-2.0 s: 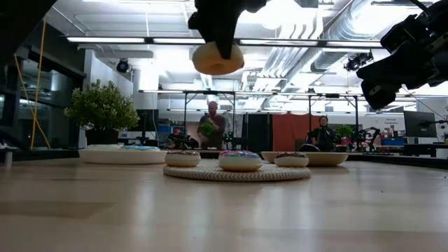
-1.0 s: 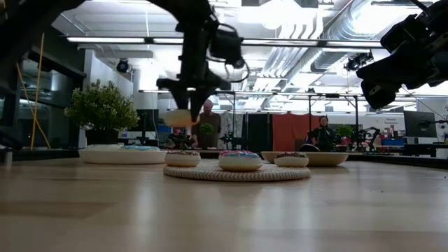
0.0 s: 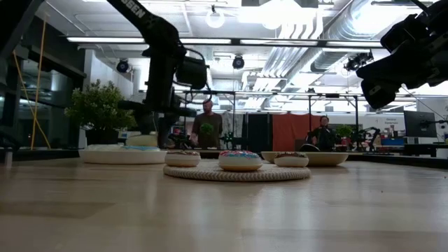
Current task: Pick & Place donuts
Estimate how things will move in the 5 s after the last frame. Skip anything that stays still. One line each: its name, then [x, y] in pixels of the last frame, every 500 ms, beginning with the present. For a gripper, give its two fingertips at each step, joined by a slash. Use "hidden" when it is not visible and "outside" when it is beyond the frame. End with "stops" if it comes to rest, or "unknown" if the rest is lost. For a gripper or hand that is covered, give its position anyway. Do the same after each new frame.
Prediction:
robot's left gripper: [147, 135]/[159, 137] [140, 141]/[157, 145] [145, 133]/[162, 136] [149, 118]/[165, 119] [162, 87]/[174, 85] [175, 67]/[182, 56] [160, 55]/[160, 39] [145, 28]/[137, 8] [137, 23]/[125, 3] [126, 31]/[112, 12] [115, 54]/[100, 38]

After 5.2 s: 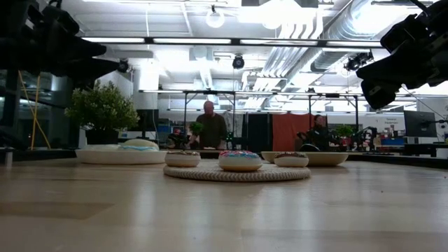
robot's left gripper: [117, 59]/[104, 44] [118, 67]/[107, 53] [117, 64]/[109, 57] [113, 61]/[113, 61] [114, 56]/[114, 56] stops
robot's right gripper: [359, 74]/[359, 74] [359, 74]/[359, 74] [359, 74]/[359, 74] [359, 74]/[359, 74] [359, 74]/[359, 74] [359, 74]/[359, 74] [359, 74]/[359, 74] [358, 73]/[358, 73] [363, 74]/[361, 76] [349, 70]/[345, 74] [311, 80]/[306, 85]

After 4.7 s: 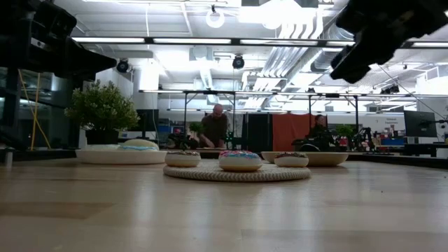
chocolate sprinkled donut: [183, 159] [183, 159] [183, 159] [183, 159] [183, 159] [183, 159] [183, 159] [183, 159] [183, 159] [181, 154] [179, 145]
robot's right gripper: [336, 73]/[331, 77] [291, 83]/[286, 89] [235, 91]/[234, 101] [205, 113]/[204, 118] [198, 129]/[196, 133] [186, 134]/[190, 137] [189, 149]/[192, 149] [183, 155]/[187, 155] [178, 160]/[183, 159] [181, 162]/[185, 161] [178, 159]/[181, 159]

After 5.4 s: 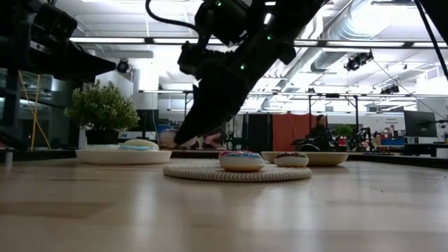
chocolate sprinkled donut: [178, 139] [211, 116] [262, 118] [284, 121] [282, 132] [281, 148] [281, 152] [281, 156] hidden hidden hidden
robot's right gripper: [177, 140]/[181, 142] [210, 116]/[213, 118] [271, 117]/[275, 118] [281, 126]/[289, 127] [277, 129]/[285, 130] [278, 151]/[287, 151] [277, 159]/[286, 158] [276, 159]/[286, 158] [271, 140]/[283, 142] [250, 88]/[253, 99] [269, 89]/[262, 100]

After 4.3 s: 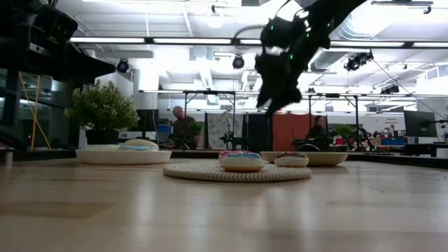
chocolate sprinkled donut: [291, 160] [291, 160] [291, 160] [291, 160] [291, 160] [291, 160] [290, 160] [287, 152] [283, 143] [290, 120] [308, 127]
robot's right gripper: [257, 108]/[265, 117] [249, 83]/[248, 93] [293, 97]/[277, 106] [306, 129]/[282, 131] [306, 147]/[283, 145] [295, 155]/[277, 152] [297, 167]/[280, 164] [292, 165]/[280, 164] [284, 147]/[275, 149] [290, 123]/[285, 126] [306, 131]/[306, 131]

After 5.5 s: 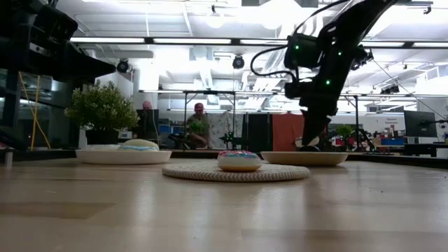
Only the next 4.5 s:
chocolate sprinkled donut: [307, 141] [297, 151] [295, 154] hidden hidden hidden hidden hidden hidden hidden
robot's right gripper: [304, 145]/[307, 144] [291, 156]/[295, 154] [288, 158]/[293, 155] [288, 158]/[293, 156] [286, 154]/[292, 152] [280, 134]/[288, 134] [277, 115]/[283, 119] [274, 86]/[276, 96] [279, 46]/[272, 59] [277, 49]/[260, 55]

